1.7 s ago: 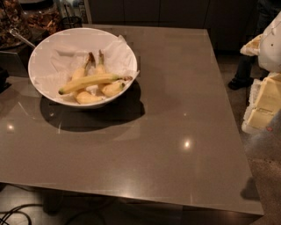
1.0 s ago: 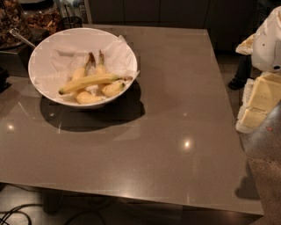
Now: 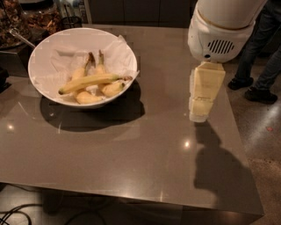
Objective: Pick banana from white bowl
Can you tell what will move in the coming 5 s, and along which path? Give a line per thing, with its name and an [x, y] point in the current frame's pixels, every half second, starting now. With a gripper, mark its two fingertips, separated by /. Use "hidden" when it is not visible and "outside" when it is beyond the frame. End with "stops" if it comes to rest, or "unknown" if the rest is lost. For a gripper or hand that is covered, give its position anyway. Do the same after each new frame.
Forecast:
robot gripper: [198, 120]/[198, 50] [175, 108]/[176, 43] [149, 100]/[149, 40] [131, 96]/[129, 39] [124, 91]/[121, 37] [108, 76]/[107, 34] [98, 73]/[99, 37] [95, 77]/[96, 44] [95, 81]/[97, 49] [95, 83]/[96, 53] [95, 83]/[96, 54]

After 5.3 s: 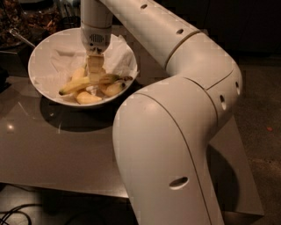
robot gripper: [94, 83]/[96, 55] [94, 88]/[95, 71] [94, 87]/[95, 69] [94, 85]/[96, 64] [94, 85]/[96, 64] [94, 85]/[96, 64] [97, 93]/[99, 74] [107, 101]/[108, 80] [106, 102]/[107, 81] [100, 97]/[100, 74] [91, 91]/[90, 63]

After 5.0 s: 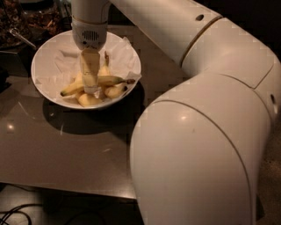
yellow banana: [94, 83] [94, 83] [94, 83] [94, 83] [94, 83] [93, 82] [90, 81] [87, 77] [86, 76] [87, 79] [84, 85]
robot gripper: [91, 91]/[90, 63] [88, 86]/[89, 56] [88, 85]/[90, 55] [91, 90]/[92, 66] [94, 94]/[95, 78] [93, 93]/[94, 78] [90, 90]/[91, 76] [88, 85]/[88, 72] [86, 83]/[86, 71] [86, 87]/[87, 73] [83, 94]/[84, 79]

